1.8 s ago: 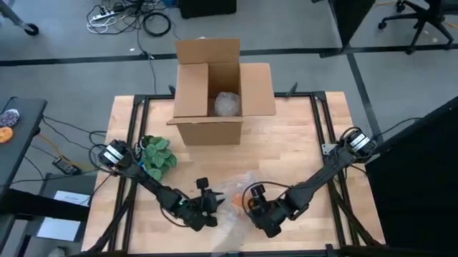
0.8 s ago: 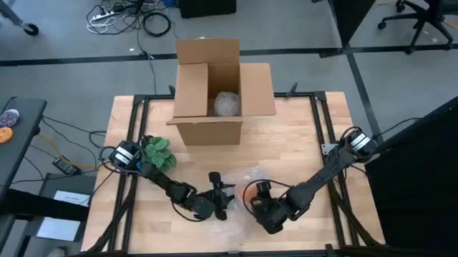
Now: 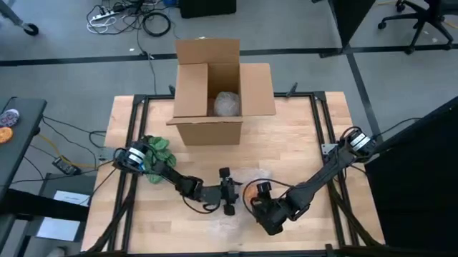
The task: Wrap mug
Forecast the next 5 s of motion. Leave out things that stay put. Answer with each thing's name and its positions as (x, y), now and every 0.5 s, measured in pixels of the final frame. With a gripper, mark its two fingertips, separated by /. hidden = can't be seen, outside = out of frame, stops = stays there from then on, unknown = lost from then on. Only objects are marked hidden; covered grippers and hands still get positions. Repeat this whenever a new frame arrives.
orange mug: (253, 195) (253, 195) (254, 194) (256, 190) (259, 185) (258, 183) (256, 182) (253, 180) (254, 173) (256, 169) (256, 166)
clear bubble wrap sheet: (240, 203) (243, 204) (246, 205) (249, 202) (251, 198) (251, 196) (250, 194) (247, 192) (247, 188) stops
left gripper: (243, 183)/(240, 196) (242, 184)/(242, 193) (242, 185)/(243, 191) (242, 182)/(244, 187) (243, 179)/(245, 184) (243, 176)/(245, 181) (243, 173)/(245, 179) (242, 169)/(244, 175) (241, 164)/(243, 170) stops
right gripper: (254, 199)/(258, 196) (263, 197)/(265, 193) (271, 194)/(273, 191) (275, 196)/(277, 192) (280, 197)/(281, 194) (272, 192)/(274, 188) (262, 184)/(264, 180) (254, 188)/(259, 177) (255, 195)/(259, 182) (260, 202)/(262, 189) (264, 197)/(265, 184)

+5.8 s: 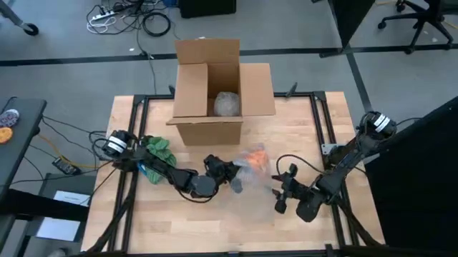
orange mug: (256, 161) (250, 171) (247, 175) (247, 175) (247, 175) (244, 176) (243, 178) (243, 180) (240, 183) (234, 189) (232, 192)
clear bubble wrap sheet: (251, 186) (249, 194) (247, 197) (244, 196) (241, 195) (240, 195) (239, 195) (239, 195) (235, 193) (224, 206) (222, 210)
left gripper: (242, 166)/(243, 169) (234, 173)/(236, 177) (232, 176)/(234, 180) (235, 176)/(237, 180) (238, 176)/(239, 180) (238, 175)/(239, 180) (240, 177)/(240, 181) (242, 178)/(242, 183) (240, 179)/(240, 184) (229, 184)/(229, 189) (227, 185)/(227, 190)
right gripper: (270, 189)/(271, 176) (278, 194)/(278, 182) (273, 198)/(274, 186) (261, 202)/(263, 190) (248, 206)/(251, 193) (242, 209)/(245, 199) (240, 212)/(241, 206) (237, 216)/(238, 213) (235, 209)/(235, 207) (231, 204)/(231, 202) (242, 199)/(242, 197)

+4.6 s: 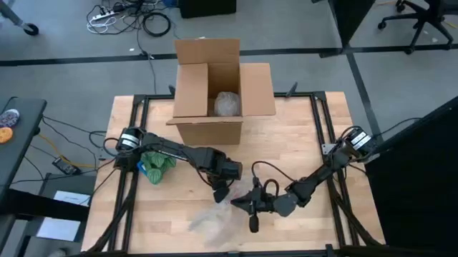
clear bubble wrap sheet: (222, 209) (222, 210) (220, 211) (219, 211) (221, 213) (218, 212) (222, 213) (226, 217) stops
left gripper: (227, 185)/(227, 190) (227, 185)/(227, 190) (227, 185)/(227, 190) (228, 183)/(228, 188) (229, 184)/(229, 189) (230, 184)/(230, 189) (235, 188)/(234, 193) (238, 191)/(237, 195) (238, 190)/(235, 196) (235, 187)/(231, 196) (233, 185)/(226, 196)
right gripper: (230, 203)/(230, 201) (245, 198)/(245, 196) (258, 193)/(259, 188) (241, 206)/(244, 196) (240, 207)/(243, 197) (240, 211)/(243, 200) (243, 213)/(246, 200) (245, 218)/(247, 203) (242, 218)/(244, 203) (237, 215)/(240, 200) (233, 212)/(236, 198)

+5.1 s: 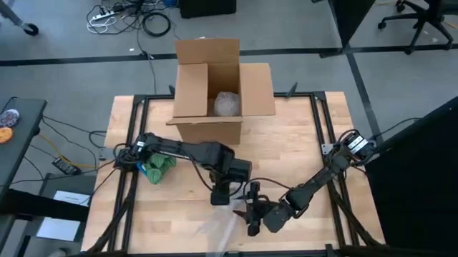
orange mug: (235, 196) (237, 194) (239, 190) (239, 187) stops
clear bubble wrap sheet: (225, 217) (225, 215) (225, 210) (228, 201) (232, 192) (235, 190) (235, 190) (235, 189) stops
left gripper: (233, 184)/(225, 196) (208, 194)/(203, 209) (202, 212)/(199, 227) (211, 213)/(208, 227) (227, 200)/(225, 208) (233, 195)/(233, 200) (233, 193)/(232, 200) (232, 192)/(231, 201) (230, 190)/(230, 202) (232, 182)/(233, 192) (233, 178)/(234, 188)
right gripper: (233, 211)/(235, 198) (231, 202)/(231, 189) (233, 196)/(232, 184) (234, 193)/(233, 181) (234, 192)/(233, 180) (238, 192)/(237, 179) (240, 189)/(238, 177) (233, 192)/(232, 180) (233, 192)/(231, 180) (236, 190)/(234, 178) (241, 186)/(240, 174)

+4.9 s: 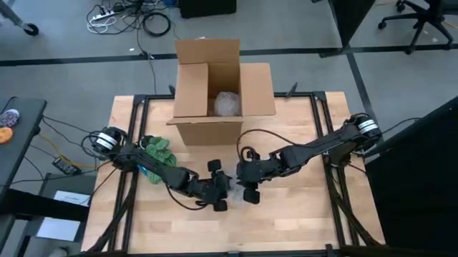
left gripper: (233, 178)/(234, 188) (233, 178)/(234, 188) (233, 177)/(234, 187) (229, 177)/(231, 188) (221, 179)/(222, 190) (227, 172)/(229, 181) (236, 179)/(236, 188) (239, 181)/(237, 190) (239, 182)/(237, 191) (235, 180)/(234, 189) (230, 182)/(230, 191)
right gripper: (239, 188)/(238, 176) (247, 178)/(247, 166) (241, 184)/(240, 172) (235, 190)/(234, 178) (235, 191)/(234, 178) (235, 191)/(234, 178) (237, 191)/(235, 178) (238, 187)/(237, 174) (239, 182)/(239, 169) (236, 192)/(235, 180) (237, 192)/(236, 180)

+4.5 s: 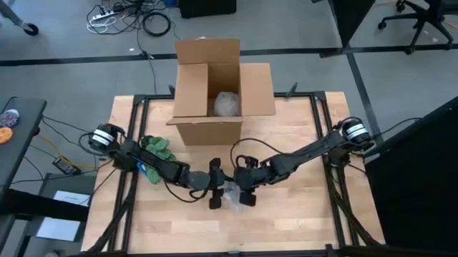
left gripper: (235, 180)/(234, 189) (230, 182)/(230, 191) (236, 175)/(237, 184) (238, 171)/(240, 179) (235, 173)/(238, 183) (234, 172)/(236, 181) (234, 184)/(234, 193) (236, 177)/(237, 187) (237, 171)/(239, 180) (234, 165)/(236, 174) (220, 164)/(222, 173)

